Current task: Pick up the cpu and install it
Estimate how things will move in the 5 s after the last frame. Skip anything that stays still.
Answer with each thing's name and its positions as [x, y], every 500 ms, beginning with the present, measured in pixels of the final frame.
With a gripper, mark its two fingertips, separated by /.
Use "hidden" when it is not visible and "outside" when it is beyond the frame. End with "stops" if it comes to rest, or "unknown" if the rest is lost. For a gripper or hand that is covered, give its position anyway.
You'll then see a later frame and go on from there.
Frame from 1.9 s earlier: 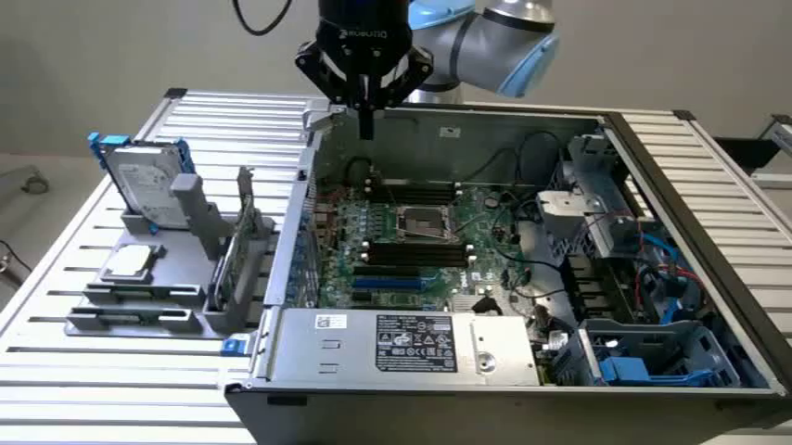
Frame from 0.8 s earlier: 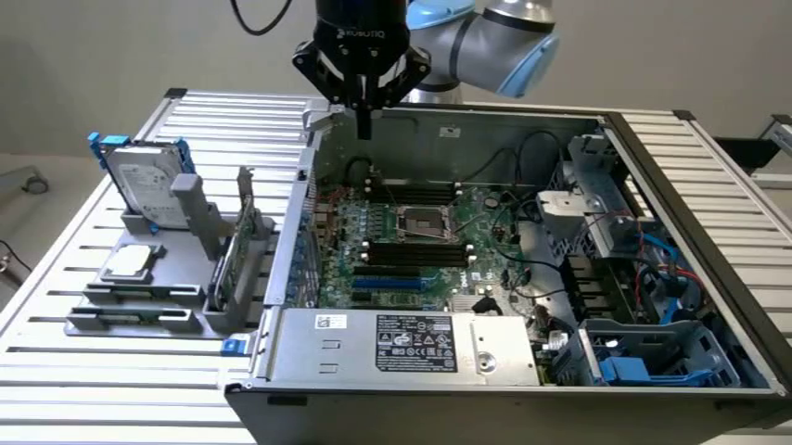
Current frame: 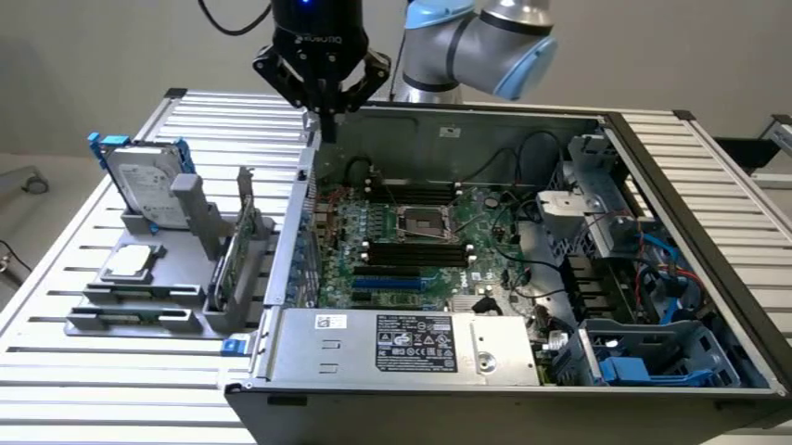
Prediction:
gripper: [328, 138]/[328, 138] [308, 143]/[308, 143] [289, 148]/[288, 148] [269, 149]/[268, 149] [249, 149]/[248, 148] [228, 148]/[228, 148] [208, 148]/[207, 148] [187, 147]/[187, 147] [167, 147]/[166, 147] [146, 147]/[146, 147] [126, 147]/[125, 147]

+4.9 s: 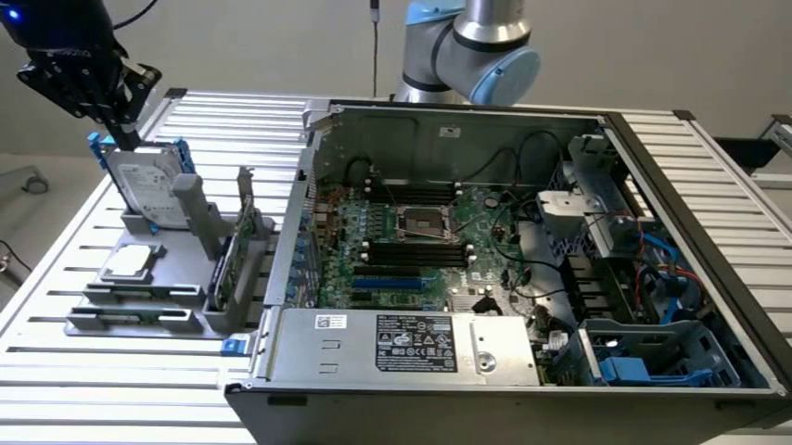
gripper: [130, 147]/[129, 147] [110, 149]/[109, 149] [91, 153]/[91, 153] [83, 154]/[83, 154] [83, 154]/[83, 154] [83, 154]/[82, 154] [88, 154]/[78, 154] [95, 155]/[69, 153] [104, 156]/[61, 153] [109, 162]/[61, 158] [112, 168]/[65, 165]

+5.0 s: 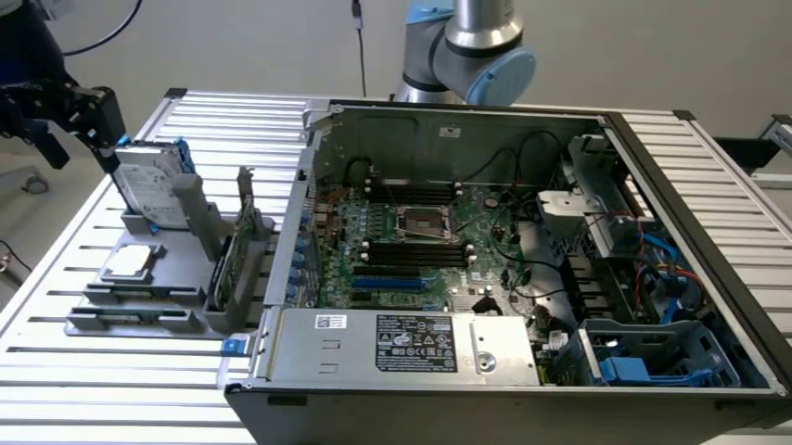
gripper: [112, 168]/[65, 165] [116, 174]/[69, 171] [117, 182]/[71, 179] [116, 194]/[69, 190] [116, 202]/[69, 200] [119, 208]/[72, 207] [122, 216]/[75, 215] [128, 224]/[81, 223] [132, 230]/[85, 229] [134, 236]/[88, 235] [137, 241]/[91, 240]

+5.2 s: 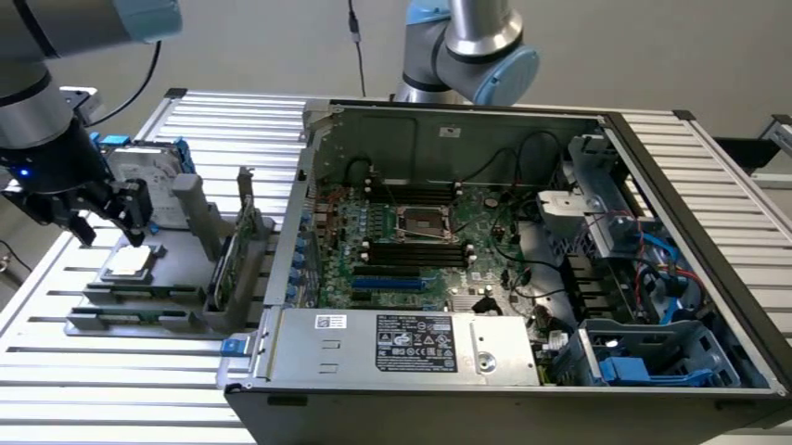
gripper: [138, 243]/[93, 242] [141, 247]/[96, 246] [144, 252]/[100, 251] [147, 256]/[103, 255] [150, 259]/[107, 259] stops

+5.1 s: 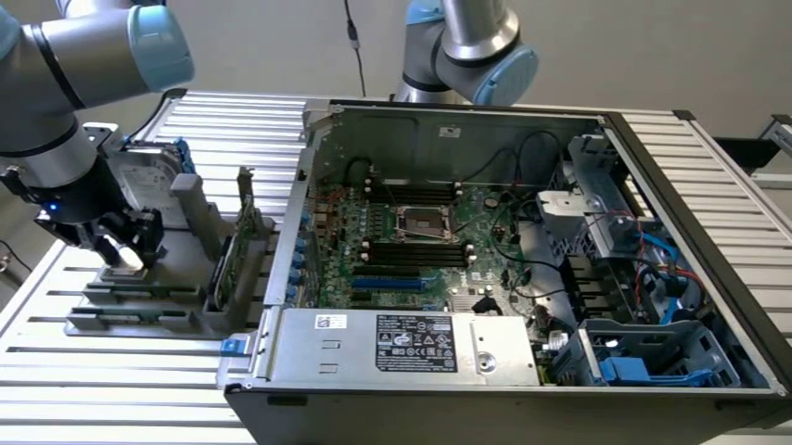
silver square CPU: [129, 261] [129, 261] [127, 258] [124, 252] [118, 244] [111, 234] [105, 224] [105, 211] [113, 197] [120, 183] [130, 170]
gripper: [151, 262]/[114, 261] [149, 263]/[116, 261] [148, 261]/[115, 259] [145, 255]/[111, 253] [140, 246]/[105, 245] [134, 237]/[99, 235] [129, 225]/[92, 223] [130, 212]/[93, 210] [138, 199]/[99, 197] [146, 185]/[106, 183] [158, 171]/[117, 169]

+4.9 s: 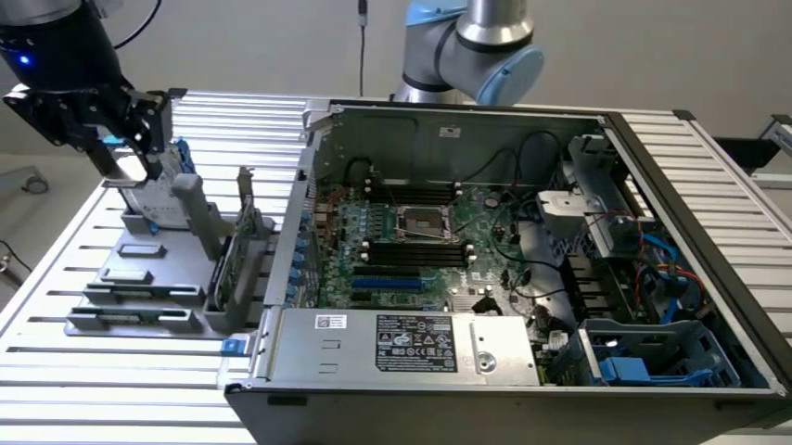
silver square CPU: [127, 172] [142, 161] [160, 152] [178, 146] [198, 140] [216, 135] [234, 129] [252, 125] [269, 123] [287, 122] [306, 122]
gripper: [155, 174]/[114, 171] [171, 163]/[129, 161] [190, 155]/[147, 153] [208, 148]/[165, 146] [227, 143]/[183, 140] [245, 137]/[201, 134] [263, 132]/[218, 128] [280, 128]/[235, 123] [296, 126]/[251, 121] [311, 126]/[266, 120] [331, 126]/[287, 120]

